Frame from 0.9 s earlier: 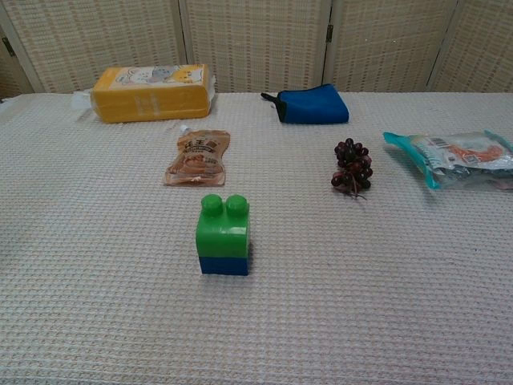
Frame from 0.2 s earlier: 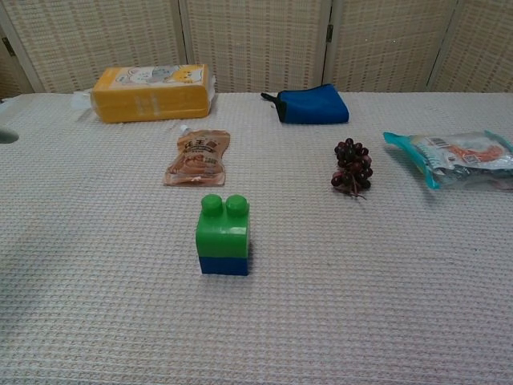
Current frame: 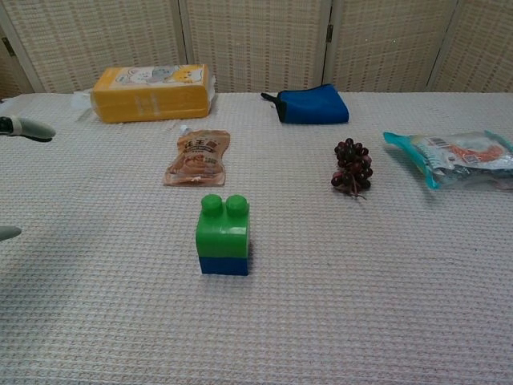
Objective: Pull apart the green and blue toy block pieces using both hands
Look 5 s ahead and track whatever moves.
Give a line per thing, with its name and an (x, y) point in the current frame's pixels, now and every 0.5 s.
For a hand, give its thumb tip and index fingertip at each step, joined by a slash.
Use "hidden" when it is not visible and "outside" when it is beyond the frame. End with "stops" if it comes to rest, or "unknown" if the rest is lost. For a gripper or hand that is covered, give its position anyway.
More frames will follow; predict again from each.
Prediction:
green toy block: (224, 227) (224, 227) (224, 227) (224, 227) (224, 227) (224, 227) (224, 227) (218, 214) (198, 176) (184, 134) (184, 109)
blue toy block: (225, 247) (225, 247) (225, 247) (225, 247) (225, 247) (225, 247) (226, 248) (222, 235) (207, 199) (198, 162) (200, 140)
left robot hand: (21, 231)/(55, 133) (121, 259)/(146, 168) (164, 243)/(177, 170) (187, 248)/(198, 177) (208, 248)/(216, 179) (219, 250)/(226, 188) (226, 248)/(231, 195) (224, 235)/(225, 186) (203, 196)/(200, 146) (189, 152)/(182, 103) (191, 126)/(181, 77)
right robot hand: outside outside outside outside outside outside outside outside outside (439, 185)/(399, 111) (317, 181)/(291, 116)

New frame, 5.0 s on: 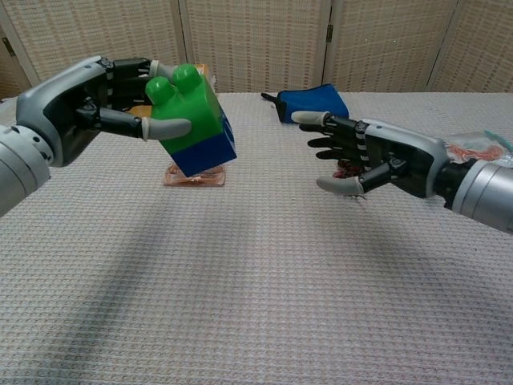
green toy block: (184, 109) (180, 95) (189, 107) (195, 114) (197, 117) (196, 117) (192, 105) (158, 92) (95, 115) (85, 196) (95, 220)
blue toy block: (200, 140) (198, 128) (205, 137) (209, 145) (211, 147) (214, 146) (228, 158) (258, 164) (332, 168) (374, 177) (391, 183)
left robot hand: (191, 126)/(181, 77) (187, 112)/(174, 63) (194, 124)/(182, 75) (200, 131)/(189, 83) (202, 134)/(191, 87) (201, 133)/(191, 86) (196, 121)/(184, 74) (161, 108)/(148, 60) (98, 133)/(87, 83) (83, 213)/(86, 164) (91, 238)/(99, 190)
right robot hand: (317, 181)/(291, 116) (254, 164)/(241, 118) (235, 157)/(224, 115) (227, 158)/(221, 121) (225, 157)/(221, 121) (227, 157)/(224, 121) (240, 171)/(236, 135) (270, 176)/(265, 139) (344, 181)/(331, 142) (386, 189)/(371, 150) (405, 193)/(388, 153)

